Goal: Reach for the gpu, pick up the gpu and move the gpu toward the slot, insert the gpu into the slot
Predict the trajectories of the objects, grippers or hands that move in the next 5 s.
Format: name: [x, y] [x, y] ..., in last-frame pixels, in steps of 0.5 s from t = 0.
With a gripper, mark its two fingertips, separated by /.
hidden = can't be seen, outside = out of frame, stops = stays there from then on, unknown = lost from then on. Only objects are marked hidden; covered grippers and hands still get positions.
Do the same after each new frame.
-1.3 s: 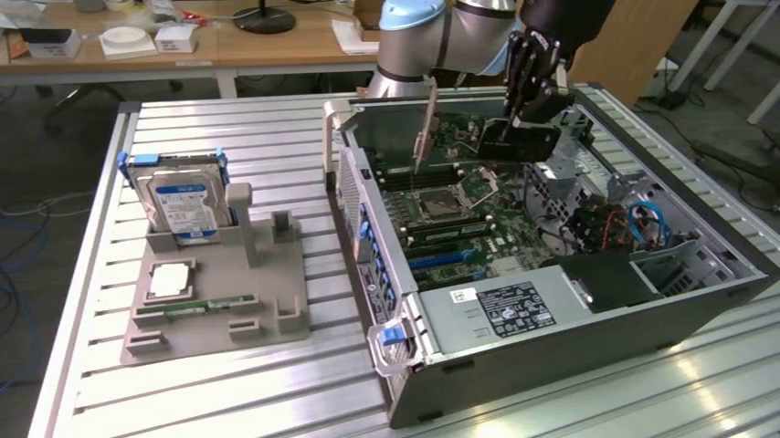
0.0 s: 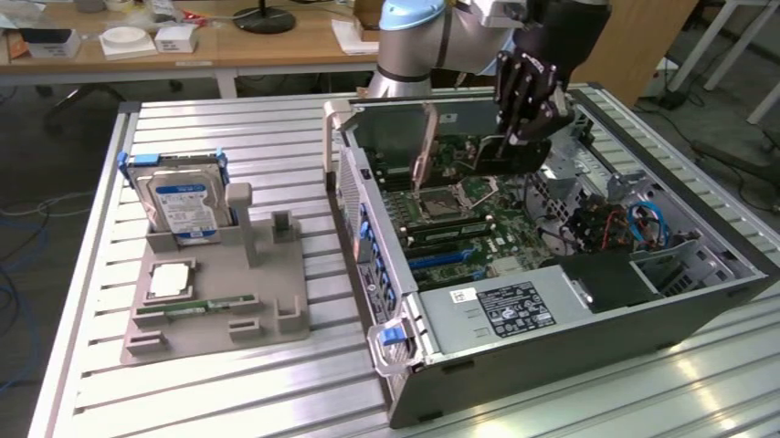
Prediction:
black graphics card: [483, 148] [482, 151] [481, 154] [480, 157] [478, 159] [477, 162] [476, 165] [474, 172] [470, 178] [466, 182] [463, 188]
gripper: [499, 147]/[504, 156] [496, 153]/[502, 162] [496, 155]/[501, 164] [496, 156]/[501, 164] [494, 160]/[499, 169] [493, 161]/[498, 170] [492, 165]/[497, 174] [490, 171]/[495, 180] [486, 176]/[491, 185] [480, 181]/[486, 190] [477, 185]/[482, 194]

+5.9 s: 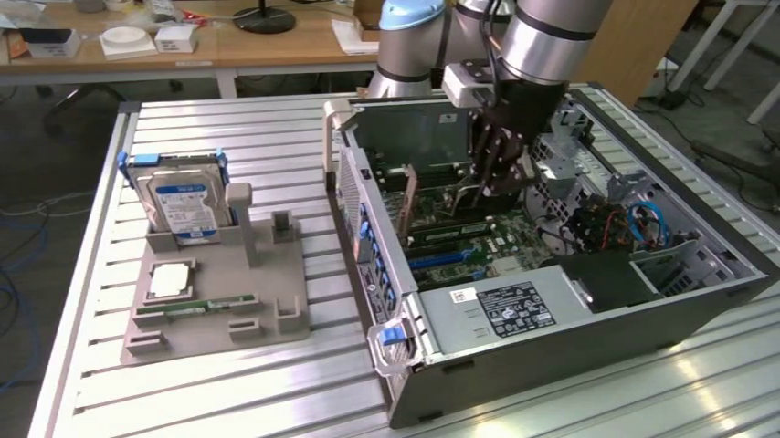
black graphics card: [459, 197] [458, 201] [456, 205] [455, 208] [453, 212] [453, 212] [453, 212] stops
gripper: [474, 194]/[479, 203] [474, 200]/[479, 209] [470, 204]/[475, 213] [466, 207]/[471, 217] [463, 211]/[468, 220] [463, 211]/[468, 220] [462, 211]/[467, 220] [462, 212]/[467, 221] stops

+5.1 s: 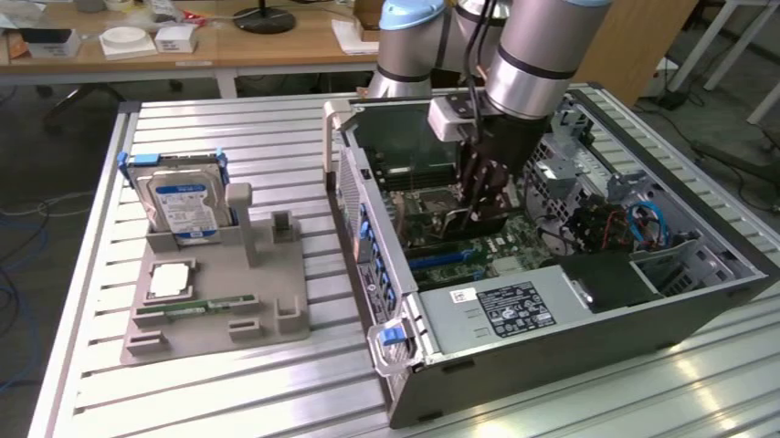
black graphics card: [453, 219] [452, 220] [451, 221] [450, 223] [449, 227] [448, 228] [448, 229] [446, 230] [445, 232] stops
gripper: [463, 218]/[468, 227] [463, 218]/[468, 228] [463, 219]/[467, 228] [459, 220]/[464, 230] [458, 224]/[463, 233] [457, 226]/[462, 235] [457, 226]/[462, 235] [456, 227]/[460, 236] [454, 228]/[458, 238] stops

